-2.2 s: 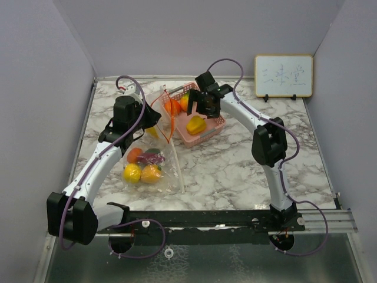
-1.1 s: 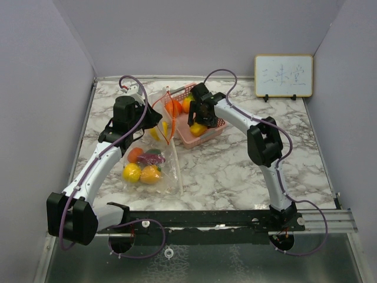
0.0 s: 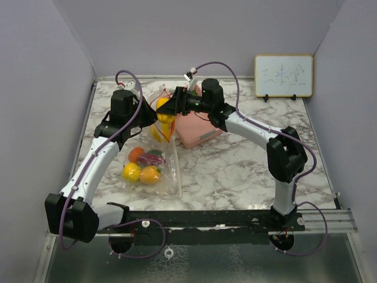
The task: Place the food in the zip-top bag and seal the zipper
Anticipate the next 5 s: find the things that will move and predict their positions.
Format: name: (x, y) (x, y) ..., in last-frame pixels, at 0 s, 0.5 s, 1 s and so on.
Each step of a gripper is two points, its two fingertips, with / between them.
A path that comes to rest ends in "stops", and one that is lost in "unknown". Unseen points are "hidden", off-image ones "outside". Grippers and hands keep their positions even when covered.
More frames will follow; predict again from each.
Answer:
yellow bell pepper: (166, 110) (162, 113) (158, 115) (156, 113) (154, 109) (150, 115) (144, 123) (142, 127) (143, 127) (144, 127) (145, 129)
green-orange mango: hidden hidden hidden hidden (188, 104) (189, 103) (189, 102) (189, 103) (189, 104) (198, 110) (196, 107)
clear bag with orange zipper: (161, 117) (160, 116) (160, 116) (158, 112) (156, 107) (153, 110) (150, 115) (149, 117) (149, 117) stops
yellow banana: (160, 132) (160, 132) (159, 132) (160, 127) (162, 121) (158, 124) (153, 129) (152, 131) (153, 131) (154, 132) (156, 132)
robot's left gripper: (160, 115)/(160, 115) (159, 115)/(159, 115) (157, 115)/(157, 115) (155, 113)/(156, 113) (139, 109)/(139, 109) (130, 117)/(130, 117) (137, 117)/(137, 117) (140, 116)/(140, 116) (141, 116)/(142, 116) (143, 116)/(143, 116) (151, 116)/(151, 116)
robot's right gripper: (157, 111)/(165, 110) (156, 104)/(171, 102) (157, 107)/(175, 103) (162, 103)/(179, 99) (167, 102)/(168, 101) (160, 102)/(169, 99) (174, 92)/(192, 92) (182, 100)/(200, 101) (180, 99)/(197, 101) (196, 107)/(206, 108) (193, 102)/(203, 100)

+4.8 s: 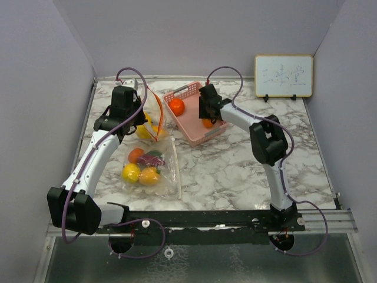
yellow bell pepper: (144, 129) (146, 130) (145, 131) (147, 133) (146, 133) (146, 133) (146, 134) stops
green-orange mango: (209, 119) (182, 93) (154, 108) (158, 114) (156, 120) (156, 121) stops
orange fruit: (177, 107) (177, 107) (177, 108) hidden (177, 107) (177, 107) (177, 107) (181, 108) (184, 111) (161, 107) (157, 114)
robot's left gripper: (145, 116)/(145, 116) (152, 116)/(152, 116) (151, 118)/(152, 118) (147, 117)/(147, 117) (146, 118)/(146, 118) (146, 118)/(147, 118) (146, 120)/(147, 120) (146, 120)/(146, 120) (147, 121)/(147, 121) (150, 121)/(150, 121) (149, 124)/(149, 124)
robot's right gripper: (203, 115)/(214, 115) (181, 93)/(190, 90) (148, 109)/(153, 106) (150, 107)/(159, 107) (152, 111)/(169, 107) (167, 90)/(185, 90) (171, 100)/(188, 100) (171, 106)/(186, 105) (179, 108)/(192, 105) (154, 105)/(159, 103) (150, 109)/(158, 110)

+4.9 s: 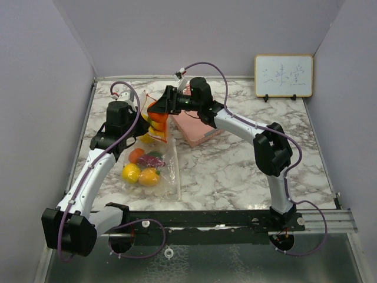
yellow bell pepper: (145, 136) (147, 138) (147, 138) (148, 137) (148, 136) (148, 133) (170, 128) (184, 140) (188, 141) (192, 144) (195, 144)
green-orange mango: (156, 124) (157, 123) (157, 123) (158, 123) (159, 123) (160, 123) (176, 114) (183, 125) (187, 124) (192, 126) (193, 127)
orange fruit: (158, 112) (151, 123) (146, 121) (144, 120) (142, 120) (140, 120) (161, 110) (167, 125) (171, 130) (173, 131) (174, 134)
clear bag with orange zipper: (153, 121) (153, 122) (154, 121) (154, 121) (154, 121) (154, 121) (174, 116) (182, 126) (185, 128) (188, 130) (189, 131)
yellow banana: (156, 136) (158, 136) (157, 136) (158, 136) (158, 136) (158, 136) (165, 126) (167, 140) (168, 142) (171, 145) (174, 147)
robot's left gripper: (149, 124)/(149, 124) (149, 124)/(150, 123) (150, 124)/(151, 124) (153, 123)/(153, 123) (155, 123)/(155, 123) (147, 114)/(161, 112) (135, 101)/(155, 113) (154, 87)/(168, 106) (168, 102)/(175, 114) (173, 107)/(176, 112) (178, 112)/(179, 112)
robot's right gripper: (149, 110)/(157, 111) (143, 107)/(160, 108) (147, 93)/(165, 92) (144, 98)/(160, 96) (143, 100)/(152, 98) (152, 102)/(153, 102) (169, 92)/(170, 92) (173, 102)/(173, 101) (175, 108)/(175, 108) (177, 110)/(177, 109) (177, 110)/(177, 109)

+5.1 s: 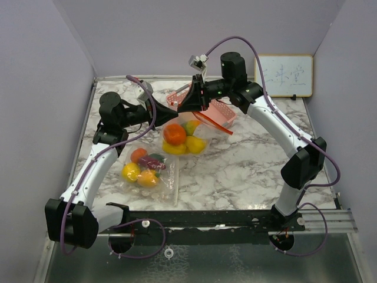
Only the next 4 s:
yellow bell pepper: (196, 144) (197, 160) (197, 160) (197, 160) (197, 160) (192, 156) (186, 146) (185, 145) (185, 143)
green-orange mango: (193, 127) (192, 144) (192, 144) (192, 144) (188, 145) (184, 142) (179, 134) stops
orange fruit: (174, 134) (178, 152) (178, 152) (178, 152) (178, 152) (174, 146) (169, 137) (167, 137) (166, 134)
clear bag with orange zipper: (189, 131) (192, 149) (192, 149) (192, 149) (191, 148) (187, 143) (181, 133) stops
yellow banana: (174, 148) (178, 165) (178, 165) (178, 165) (178, 164) (174, 159) (168, 150) stops
robot's left gripper: (178, 113)/(179, 113) (178, 133)/(178, 133) (178, 132)/(178, 132) (178, 132)/(178, 132) (177, 132)/(177, 132) (173, 126)/(173, 126) (164, 113)/(165, 113) (161, 114)/(162, 114) (126, 109)/(145, 100)
robot's right gripper: (177, 110)/(177, 110) (179, 118)/(180, 113) (173, 128)/(174, 121) (173, 127)/(174, 125) (179, 126)/(179, 125) (191, 129)/(191, 128) (212, 130)/(213, 129) (218, 132)/(224, 130) (211, 117)/(228, 111)

